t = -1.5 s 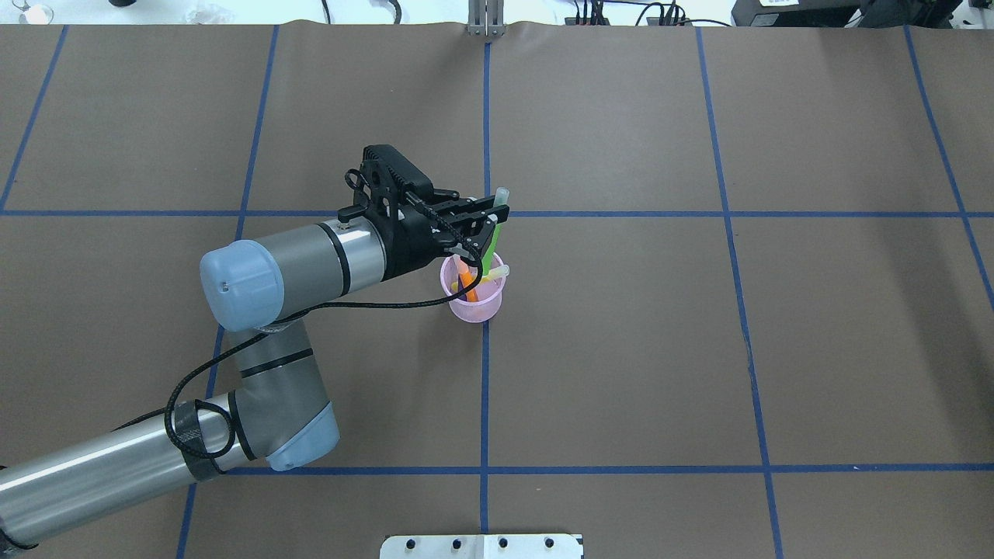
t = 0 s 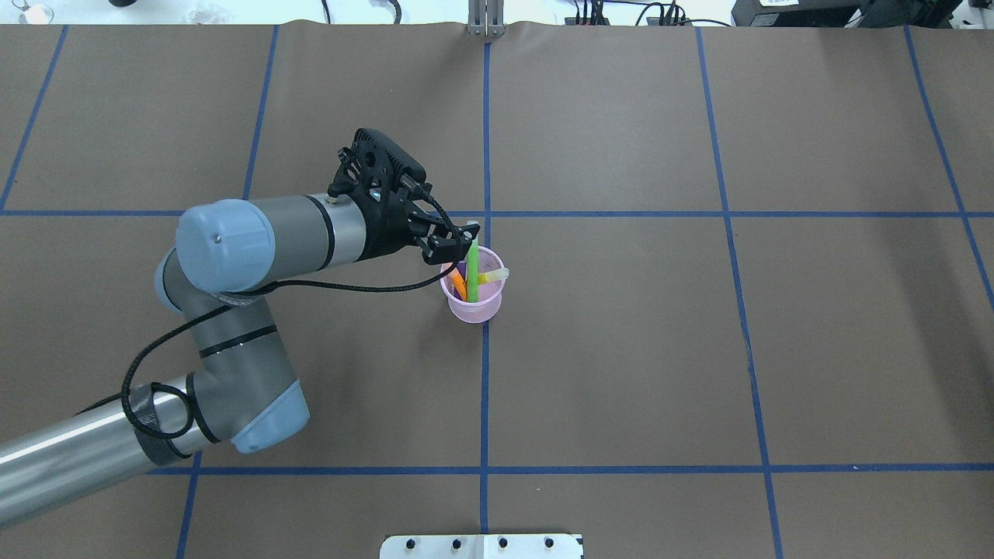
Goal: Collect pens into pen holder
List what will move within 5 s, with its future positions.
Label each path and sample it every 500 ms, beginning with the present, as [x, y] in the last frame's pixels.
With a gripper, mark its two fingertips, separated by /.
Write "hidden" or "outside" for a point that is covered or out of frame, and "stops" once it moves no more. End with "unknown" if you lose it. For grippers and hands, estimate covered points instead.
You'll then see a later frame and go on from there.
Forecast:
robot's left gripper: [438, 192]/[482, 230] [342, 161]/[391, 195] [143, 130]/[194, 165] outside outside outside outside outside outside outside outside

